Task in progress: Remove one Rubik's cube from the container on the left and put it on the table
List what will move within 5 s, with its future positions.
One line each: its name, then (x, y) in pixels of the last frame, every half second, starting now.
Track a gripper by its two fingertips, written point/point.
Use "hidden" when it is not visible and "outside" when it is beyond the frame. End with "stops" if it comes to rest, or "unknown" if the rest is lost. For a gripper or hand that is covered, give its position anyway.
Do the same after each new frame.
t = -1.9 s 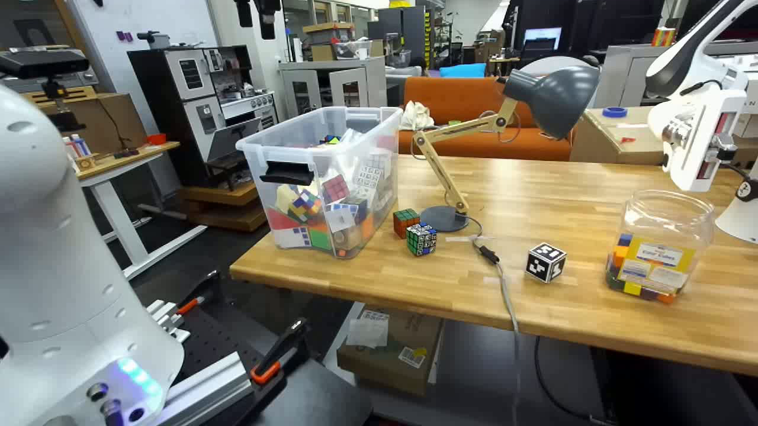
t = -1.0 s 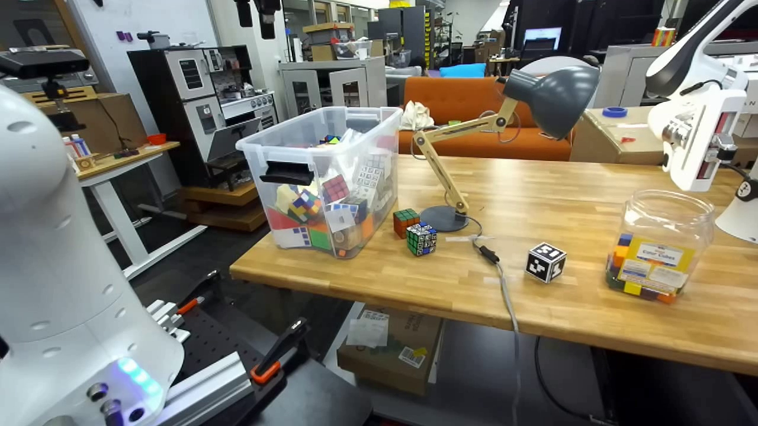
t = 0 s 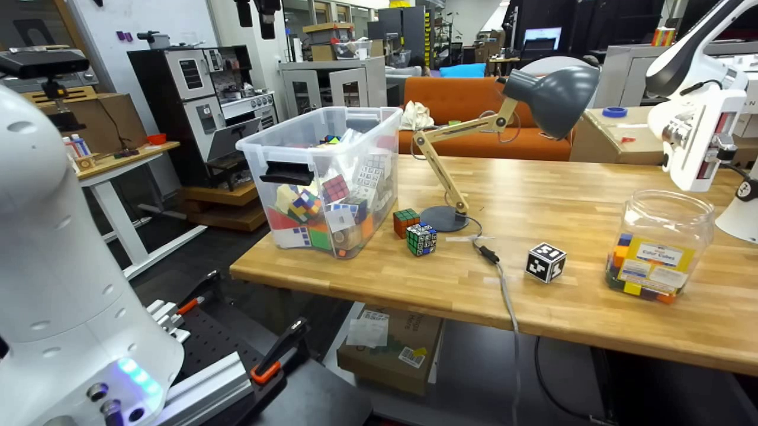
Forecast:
gripper: (270, 37)/(249, 27) (270, 38)/(249, 27) (272, 43)/(249, 34) (299, 70)/(276, 66) (304, 70)/(280, 66) (314, 79)/(290, 77) (336, 113)/(314, 112) (336, 117)/(315, 116) (336, 117)/(316, 116) (343, 132)/(331, 129) (335, 152)/(326, 150)

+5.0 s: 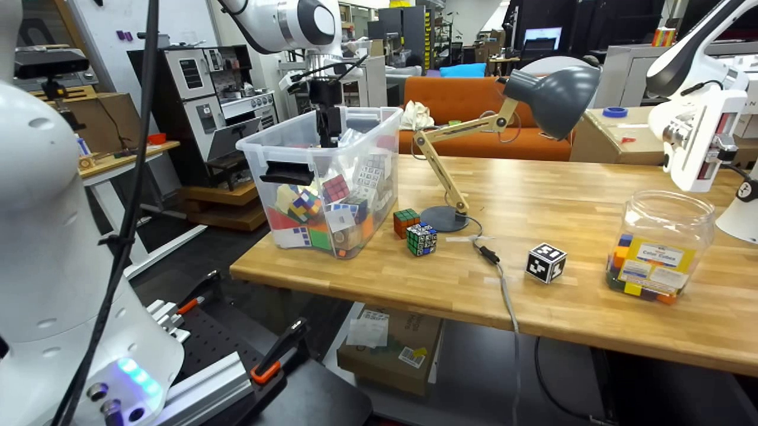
gripper: (335, 152)/(326, 150) (335, 153)/(327, 151) (338, 162)/(328, 160) (342, 169)/(332, 171) (337, 168)/(326, 171) (336, 173)/(325, 176) (339, 175)/(328, 179) (341, 178)/(330, 182) stops

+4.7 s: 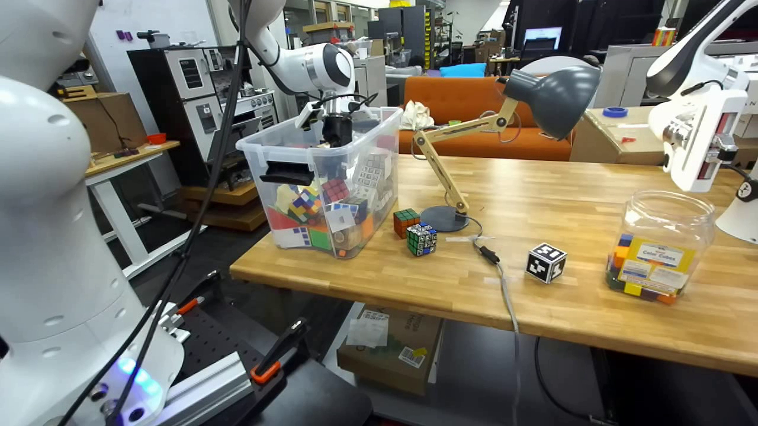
Rubik's cube with red, green and yellow faces: (335, 189) (335, 190) (335, 191) (336, 165) (339, 130) (344, 101) (354, 93) (369, 99) (381, 113) (392, 131) (402, 149)
gripper: (344, 179)/(332, 185) (342, 181)/(331, 186) (338, 187)/(330, 189) (341, 172)/(334, 175) (340, 128)/(334, 127) (346, 89)/(344, 85) (343, 87)/(343, 81) (353, 89)/(354, 83) (393, 122)/(401, 113) (393, 127)/(402, 118) (396, 145)/(406, 137)

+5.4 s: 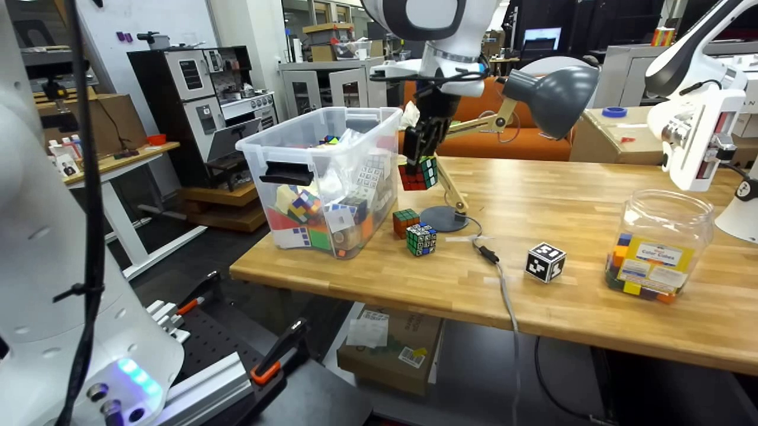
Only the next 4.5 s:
Rubik's cube with red, green and yellow faces: (418, 173) (422, 180) (428, 194) (438, 225) (436, 237) (439, 250) (444, 254) (444, 256) stops
gripper: (413, 174)/(426, 165) (415, 176)/(428, 167) (423, 198)/(438, 189) (431, 226)/(448, 219) (428, 237)/(446, 231) (431, 252)/(450, 247) (435, 254)/(454, 248) (433, 253)/(456, 247) (430, 234)/(457, 224) (405, 193)/(434, 182)

